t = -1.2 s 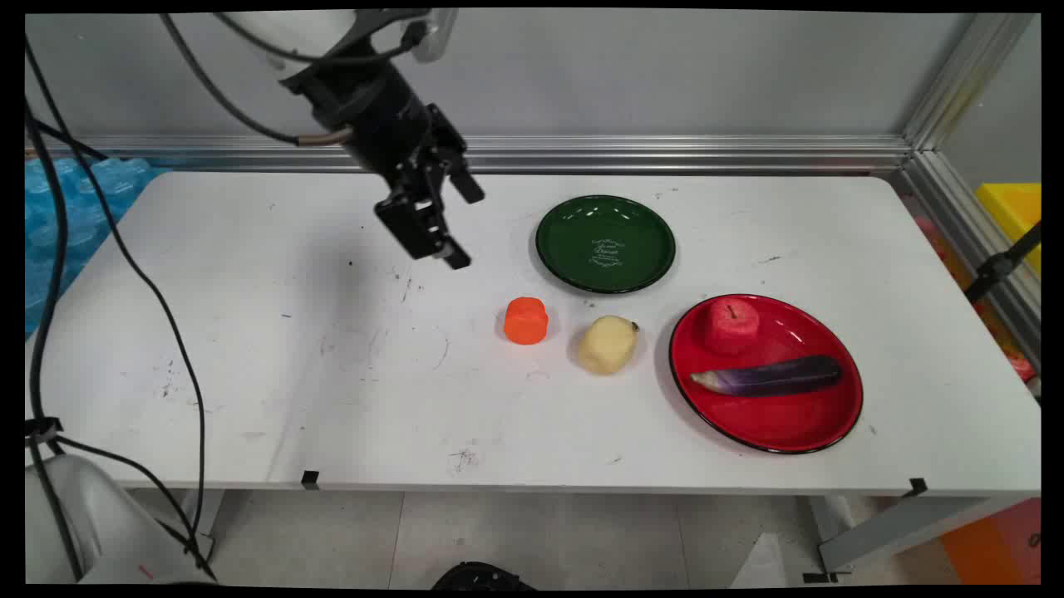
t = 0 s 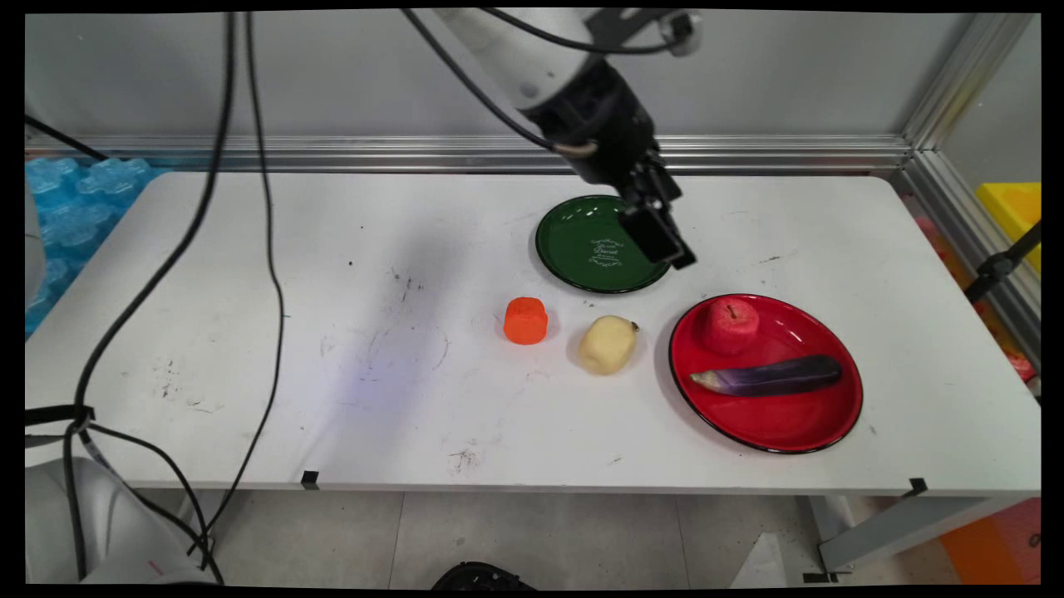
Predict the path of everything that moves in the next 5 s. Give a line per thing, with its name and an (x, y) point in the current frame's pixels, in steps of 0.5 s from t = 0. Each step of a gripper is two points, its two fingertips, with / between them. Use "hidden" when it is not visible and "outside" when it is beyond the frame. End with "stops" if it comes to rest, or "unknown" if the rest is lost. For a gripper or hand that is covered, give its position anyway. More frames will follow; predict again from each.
purple eggplant: (771, 377) (771, 377) (771, 377) (771, 377) (771, 377) (771, 372) (771, 354) (749, 323) (676, 313) (599, 329) (532, 354)
robot gripper: (687, 262)/(675, 196) (738, 301)/(729, 235) (760, 342)/(755, 280) (776, 374)/(772, 325) (787, 392)/(785, 354) (793, 387)/(790, 358) (794, 366)/(791, 342) (768, 337)/(768, 312) (687, 328)/(696, 303) (605, 344)/(619, 318) (536, 369)/(552, 341)

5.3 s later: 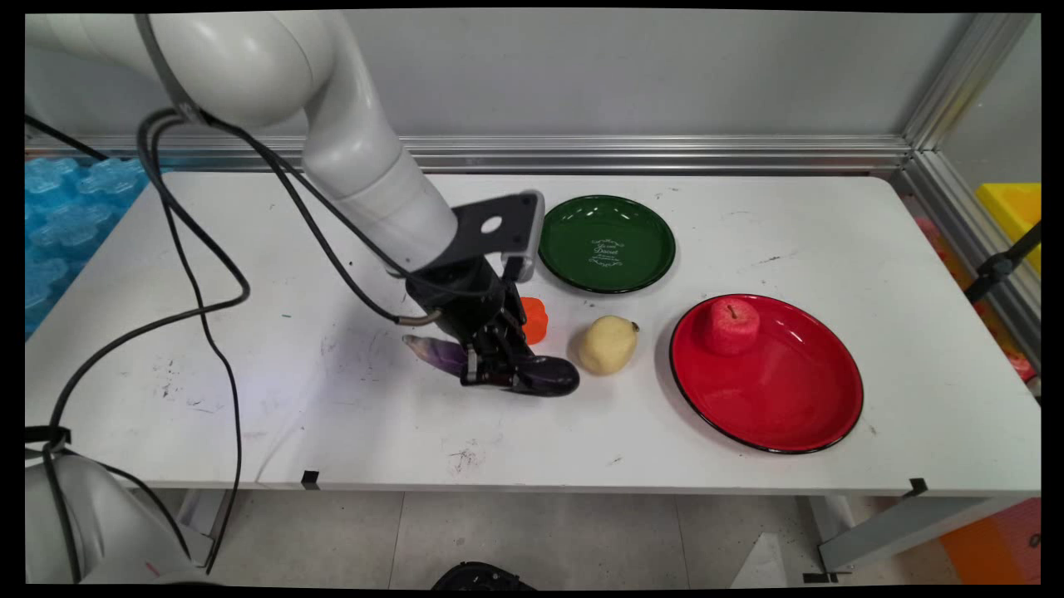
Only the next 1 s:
purple eggplant: (495, 367) (513, 378) (529, 387)
robot gripper: (499, 382)/(515, 354) (519, 394)/(532, 365) (537, 404)/(547, 375)

